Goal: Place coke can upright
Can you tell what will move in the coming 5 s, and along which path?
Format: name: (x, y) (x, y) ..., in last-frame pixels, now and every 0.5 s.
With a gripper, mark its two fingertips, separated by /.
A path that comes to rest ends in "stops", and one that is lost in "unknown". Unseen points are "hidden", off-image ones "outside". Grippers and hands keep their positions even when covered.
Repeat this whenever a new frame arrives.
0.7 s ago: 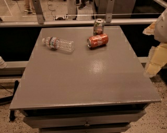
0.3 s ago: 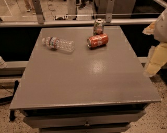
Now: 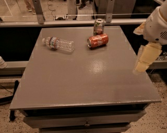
red coke can: (98, 41) (98, 41) (98, 41) (98, 41) (98, 41) (98, 41) (98, 41) (98, 41) (99, 42) (100, 42) (102, 39)
robot gripper: (136, 72)/(134, 32) (115, 70)/(112, 31) (98, 69)/(96, 31) (89, 66)/(88, 30) (88, 61)/(88, 29) (88, 57)/(88, 28) (90, 55)/(89, 28) (93, 54)/(92, 30) (93, 53)/(93, 34) (93, 50)/(93, 36) (94, 45)/(94, 32)

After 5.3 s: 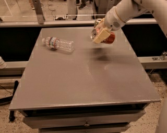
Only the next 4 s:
red coke can: (103, 36) (105, 36) (108, 35) (109, 38) (110, 41) (110, 41) (110, 41) (111, 41) (113, 42)
robot gripper: (95, 42)/(95, 29) (97, 38)/(99, 27) (101, 34)/(104, 25) (103, 36)/(105, 28) (105, 38)/(107, 31) (105, 37)/(108, 32) (105, 37)/(108, 31) (109, 42)/(111, 35) (112, 47)/(115, 38)

